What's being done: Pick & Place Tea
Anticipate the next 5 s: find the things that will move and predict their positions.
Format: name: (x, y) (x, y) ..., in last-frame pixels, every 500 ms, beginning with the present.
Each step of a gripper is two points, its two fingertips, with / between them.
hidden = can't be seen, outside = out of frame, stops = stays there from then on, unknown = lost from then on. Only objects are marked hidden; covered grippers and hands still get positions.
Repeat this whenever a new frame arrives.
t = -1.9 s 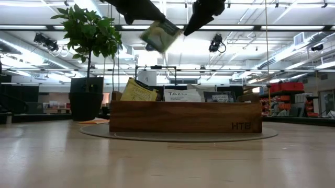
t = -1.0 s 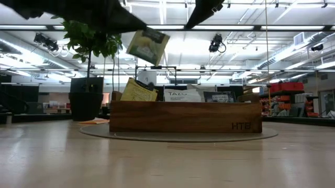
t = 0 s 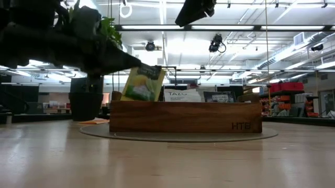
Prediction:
yellow lemon tea packet: (143, 84) (142, 88) (140, 92) (140, 95) (142, 103) stops
robot's left gripper: (140, 63)/(140, 63) (140, 68)/(140, 68) (135, 77)/(135, 77) (136, 76)/(137, 76) (137, 69)/(140, 65) (136, 39)/(139, 32) stops
robot's right gripper: (176, 23)/(179, 25) (176, 23)/(179, 25) (176, 23)/(179, 25) (176, 23)/(179, 25) (177, 30)/(180, 32) (182, 74)/(187, 77) (177, 98)/(185, 101) (177, 108)/(190, 114) (172, 105)/(183, 111) (199, 107)/(194, 105) (185, 109)/(178, 107)

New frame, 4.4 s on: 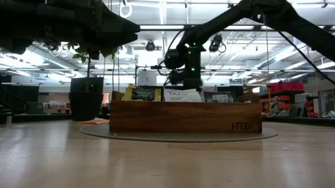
robot's left gripper: (137, 36)/(139, 28) (137, 37)/(140, 30) (141, 41)/(143, 34) (148, 56)/(152, 50) (161, 61)/(165, 59) (162, 59)/(165, 57) (157, 81)/(156, 80) (153, 100)/(152, 99) (158, 111)/(156, 111) (152, 113)/(148, 113) (151, 121)/(147, 121)
robot's right gripper: (193, 107)/(192, 106) (186, 109)/(179, 106) (183, 110)/(178, 108) (187, 70)/(186, 71) (202, 50)/(201, 53) (209, 63)/(209, 66) (203, 52)/(201, 58) (201, 48)/(199, 54) (199, 46)/(197, 52) (200, 46)/(198, 52) (202, 55)/(200, 60)

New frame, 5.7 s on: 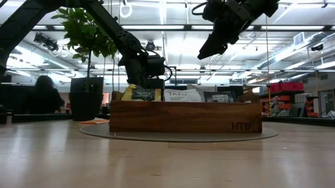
yellow lemon tea packet: hidden hidden hidden hidden hidden hidden (152, 85) (169, 53) (167, 37) (172, 30) (177, 23)
robot's left gripper: (149, 121)/(149, 121) (146, 115)/(144, 115) (154, 113)/(145, 116) (153, 120)/(141, 123) (150, 125)/(141, 127) (144, 121)/(144, 121) (151, 86)/(151, 86) (169, 54)/(169, 54) (167, 38)/(167, 38) (176, 27)/(176, 27) (180, 20)/(181, 20)
robot's right gripper: (200, 53)/(198, 58) (200, 53)/(198, 58) (201, 53)/(199, 58) (201, 53)/(199, 58) (201, 53)/(199, 58) (201, 52)/(198, 58) (192, 47)/(192, 52) (183, 37)/(186, 42) (186, 28)/(192, 32) (183, 13)/(187, 20) (181, 10)/(186, 17)

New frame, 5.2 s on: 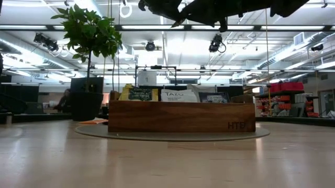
yellow lemon tea packet: (180, 20) (180, 19) (187, 18) (199, 24) (196, 33) (180, 31) (176, 30) (176, 29) (173, 27) (168, 18) (158, 6)
robot's left gripper: (180, 19)/(181, 19) (180, 19)/(181, 20) (180, 18)/(181, 18) (170, 16)/(173, 19) (172, 9)/(173, 10) (178, 16)/(179, 12) (185, 19)/(186, 17) (187, 19)/(187, 18) (185, 19)/(185, 19) (178, 3)/(178, 3) outside
robot's right gripper: (182, 11)/(187, 17) (184, 14)/(185, 15) (195, 16)/(195, 16) (209, 27)/(209, 27) (209, 30)/(209, 30) (189, 30)/(189, 30) (187, 28)/(187, 28) (188, 29)/(188, 29) (193, 29)/(192, 30) (204, 20)/(202, 23) outside/(190, 4)

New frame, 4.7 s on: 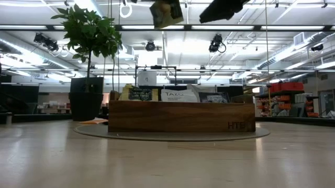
yellow lemon tea packet: (166, 13) (152, 1) hidden hidden hidden hidden (163, 12) (155, 18) (152, 18) (150, 19) (143, 30)
robot's left gripper: outside outside outside outside outside outside (144, 3)/outside (144, 8)/outside (145, 9)/(145, 8) (143, 7)/(143, 7) (133, 11)/(133, 11)
robot's right gripper: (200, 18)/(200, 22) outside outside outside outside outside (171, 4)/(171, 4) (163, 11)/(163, 11) (160, 10)/(160, 10) (161, 9)/(161, 9) (162, 2)/(162, 9)

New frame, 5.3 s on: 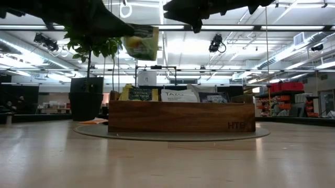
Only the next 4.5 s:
yellow lemon tea packet: (140, 42) (143, 79) (141, 86) (138, 93) (136, 100) stops
robot's left gripper: (133, 31)/(133, 31) (135, 65)/(135, 65) (132, 76)/(132, 76) (131, 79)/(131, 79) (130, 79)/(133, 77) (133, 69)/(138, 66) (137, 52)/(141, 46) (132, 48)/(136, 42) (136, 52)/(141, 45) (131, 38)/(133, 28)
robot's right gripper: (164, 8)/(164, 15) (165, 12)/(165, 19) (164, 11)/(165, 19) (164, 12)/(165, 19) (165, 14)/(166, 21) (172, 37)/(174, 43) (177, 56)/(178, 58) (187, 94)/(186, 94) (178, 100)/(186, 103) (176, 105)/(186, 109)

